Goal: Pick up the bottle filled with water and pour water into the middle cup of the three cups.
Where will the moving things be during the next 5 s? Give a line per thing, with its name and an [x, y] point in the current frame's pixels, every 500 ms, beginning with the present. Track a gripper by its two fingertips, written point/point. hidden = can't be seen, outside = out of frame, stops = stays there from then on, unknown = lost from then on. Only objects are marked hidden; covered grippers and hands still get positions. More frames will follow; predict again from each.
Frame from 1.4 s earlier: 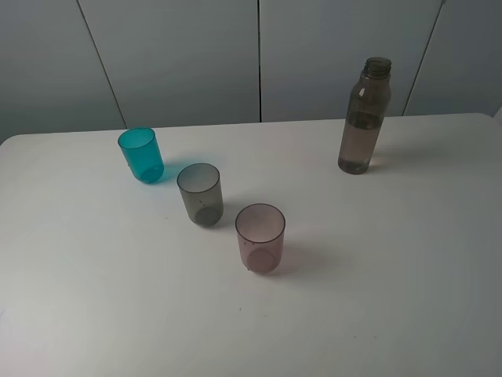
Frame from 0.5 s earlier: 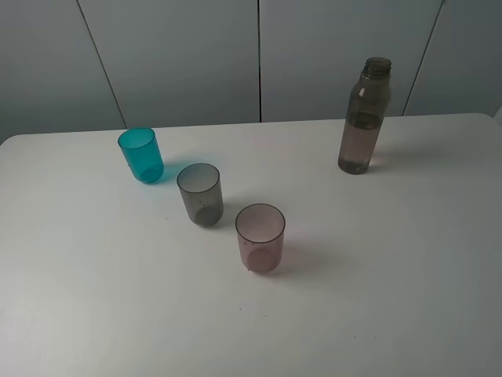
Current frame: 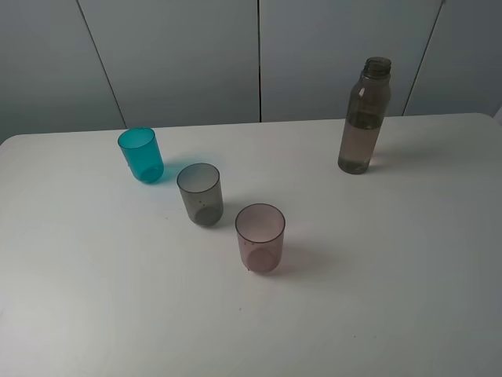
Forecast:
black robot gripper: outside outside outside [387, 101]/[397, 98] [335, 139]/[357, 135] [331, 142]/[363, 138] [327, 145]/[369, 141] [323, 146]/[375, 142] [325, 138]/[378, 135] [326, 130]/[382, 128] [326, 127]/[384, 126]

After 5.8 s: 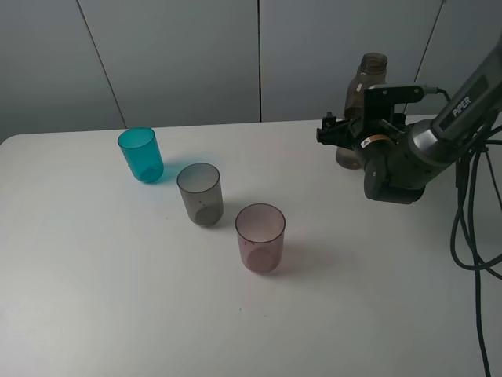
smoky brown translucent bottle: [362, 112] [362, 112] [361, 111] [360, 111] [357, 106] [340, 81] [308, 59] [283, 65] [264, 81] [250, 91] [242, 114]
black robot gripper: [329, 115]/[385, 114] [328, 117]/[384, 116] [332, 116]/[381, 116] [336, 115]/[377, 116] [335, 109]/[372, 112] [315, 89]/[354, 88] [283, 74]/[322, 65] [260, 83]/[295, 66] [243, 102]/[272, 78] [230, 110]/[258, 81] [227, 133]/[249, 96]

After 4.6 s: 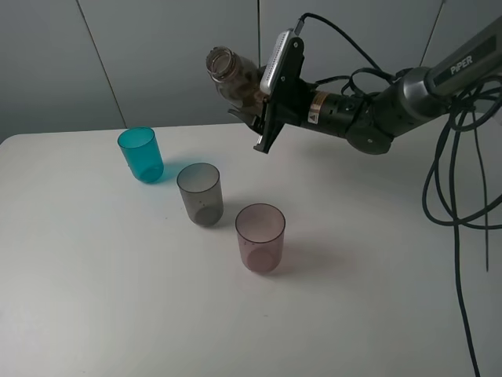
smoky brown translucent bottle: [248, 92] [242, 116] [239, 122] [240, 124] [241, 126] [240, 124] [240, 123] stops
black robot gripper: [228, 111]/[256, 82] [227, 135]/[247, 97] [233, 143]/[230, 100] [237, 142]/[230, 101] [242, 141]/[230, 102] [243, 139]/[229, 100] [244, 136]/[227, 97] [245, 134]/[227, 97] stops

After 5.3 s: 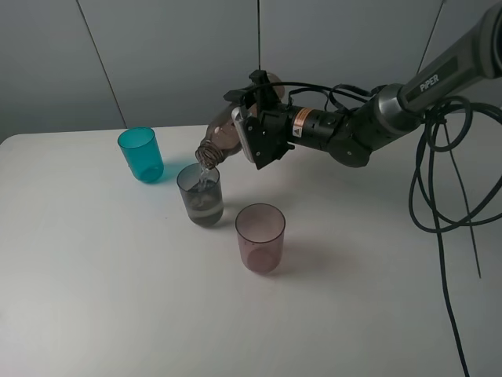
smoky brown translucent bottle: [240, 119] [240, 119] [240, 119] [240, 119] [240, 119] [238, 117] [242, 100] [274, 74] [326, 53] [378, 78] [366, 106]
black robot gripper: [248, 131]/[224, 97] [248, 131]/[224, 97] [249, 130]/[223, 97] [249, 130]/[223, 97] [249, 130]/[223, 97] [238, 133]/[229, 92] [231, 119]/[246, 85] [254, 94]/[286, 72] [300, 70]/[342, 62] [348, 89]/[392, 87] [337, 115]/[382, 114]

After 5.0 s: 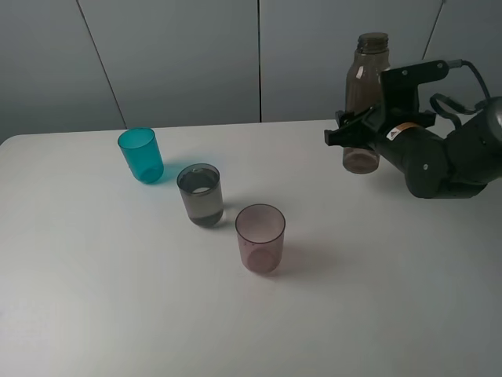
smoky brown translucent bottle: [366, 104] [361, 123] [360, 119] stops
black robot gripper: [337, 114]/[382, 112] [335, 131]/[377, 129] [335, 124]/[376, 125] [337, 121]/[376, 122] [338, 120]/[376, 123] [337, 122]/[378, 124] [336, 128]/[379, 128] [337, 134]/[377, 133] [339, 136]/[374, 134] outside outside

